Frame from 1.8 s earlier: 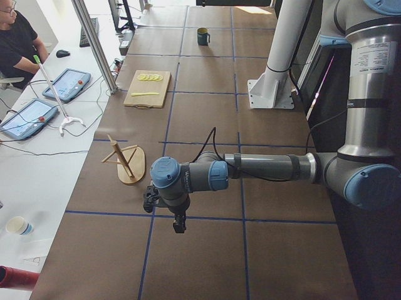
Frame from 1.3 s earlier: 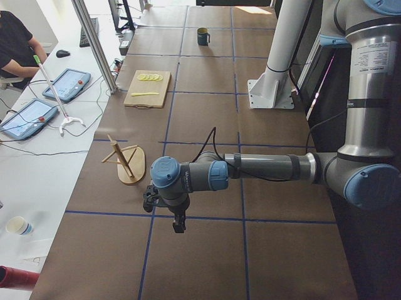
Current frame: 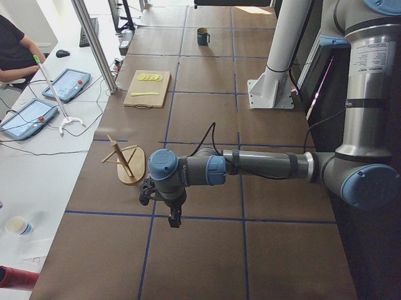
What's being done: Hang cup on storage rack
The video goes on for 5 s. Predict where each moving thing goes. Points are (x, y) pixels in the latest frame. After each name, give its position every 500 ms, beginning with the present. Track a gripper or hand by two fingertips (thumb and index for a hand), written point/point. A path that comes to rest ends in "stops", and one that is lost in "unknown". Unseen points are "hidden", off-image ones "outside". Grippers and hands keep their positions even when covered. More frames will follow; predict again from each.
dark teal mug: (203, 37) (203, 37) (203, 37) (203, 37) (201, 34) (199, 30) (197, 27) (194, 47) (195, 61) (197, 74) (199, 84)
human hand: outside outside outside (24, 76)/(26, 81) outside outside outside (11, 92)/(14, 97) outside outside outside
robot's right gripper: (197, 9)/(198, 4) (200, 21)/(201, 16) (202, 27)/(203, 22) (202, 31)/(203, 25) (201, 32)/(202, 28) (201, 28)/(201, 28) (196, 21)/(196, 20) (194, 40)/(194, 39) (197, 65)/(197, 64) (199, 74)/(199, 73) (202, 78)/(202, 77)

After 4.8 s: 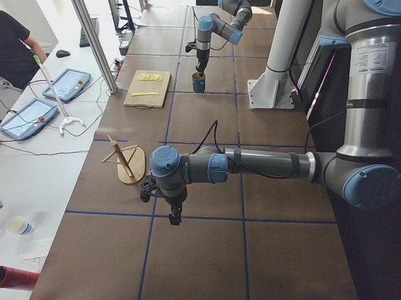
robot's left gripper: (179, 221)/(183, 198) (179, 221)/(183, 198) (178, 220)/(182, 197) (171, 194)/(178, 174) (180, 152)/(190, 136) (185, 121)/(196, 108) (192, 99)/(205, 90) (195, 99)/(208, 92) (199, 96)/(212, 91) stops
robot's right gripper: (201, 76)/(201, 76) (203, 79)/(203, 78) (200, 80)/(204, 75) (192, 70)/(199, 64) (182, 51)/(188, 45) (180, 36)/(183, 29) (182, 25)/(183, 19) (182, 20)/(182, 15) stops

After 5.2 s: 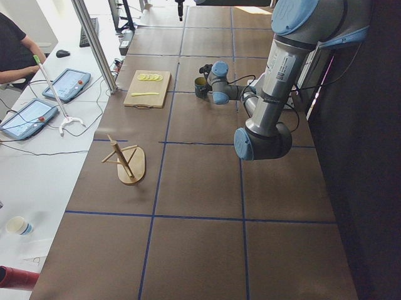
dark teal mug: (201, 88) (201, 88) (201, 87) (200, 86) (190, 82) (178, 78) (157, 77) (137, 76) (126, 88) (116, 101) (109, 111)
robot's left gripper: (202, 95)/(213, 91) (203, 95)/(213, 92) (204, 95)/(211, 92) (205, 93)/(208, 92) (200, 89)/(203, 88) (186, 84)/(188, 81) (163, 83)/(163, 79) (150, 76)/(149, 72) (136, 82)/(134, 79) (127, 95)/(124, 92) (119, 110)/(115, 109)
robot's right gripper: (182, 20)/(182, 15) (181, 20)/(182, 15) (181, 20)/(182, 14) (181, 19)/(182, 14) (181, 19)/(182, 14) (181, 17)/(182, 13) (180, 14)/(181, 10) stops

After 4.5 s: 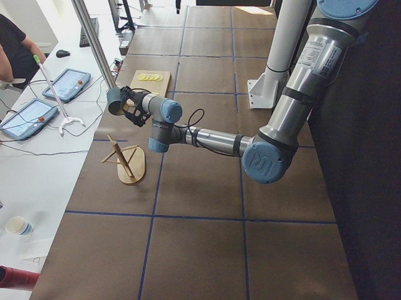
dark teal mug: (115, 101) (108, 112) (101, 122) (98, 122) (99, 128) (101, 134) (106, 135) (111, 135) (111, 138) (112, 141) (112, 143)
robot's left gripper: (127, 96)/(124, 93) (118, 111)/(115, 109) (112, 114)/(108, 113) (108, 114)/(104, 113) (107, 119)/(103, 118) (111, 128)/(108, 127) (116, 127)/(112, 126) (121, 128)/(117, 127) (122, 131)/(119, 131) (125, 137)/(122, 137) (126, 138)/(122, 137)

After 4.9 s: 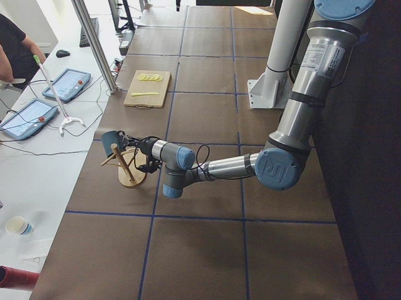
robot's left gripper: (126, 137)/(122, 137) (131, 139)/(123, 138) (141, 137)/(125, 136) (152, 139)/(136, 137) (144, 132)/(126, 120) (143, 147)/(133, 125) (157, 190)/(155, 167) (175, 216)/(178, 194) (191, 223)/(195, 201) (194, 225)/(197, 202) (195, 228)/(198, 205)
robot's right gripper: (179, 11)/(179, 6) (179, 11)/(179, 6) (179, 11)/(179, 6) (179, 10)/(179, 6) (180, 11)/(181, 6) (181, 11)/(182, 7) (181, 9)/(183, 5) (183, 6)/(185, 2) (188, 4)/(189, 0) (196, 2)/outside (200, 0)/outside

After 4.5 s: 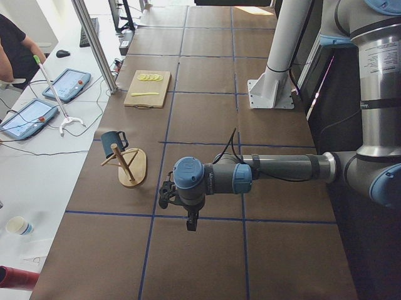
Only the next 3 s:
robot's left gripper: (194, 226)/(198, 202) (195, 228)/(198, 205) (195, 228)/(198, 205) (188, 222)/(191, 199) (184, 220)/(187, 197) stops

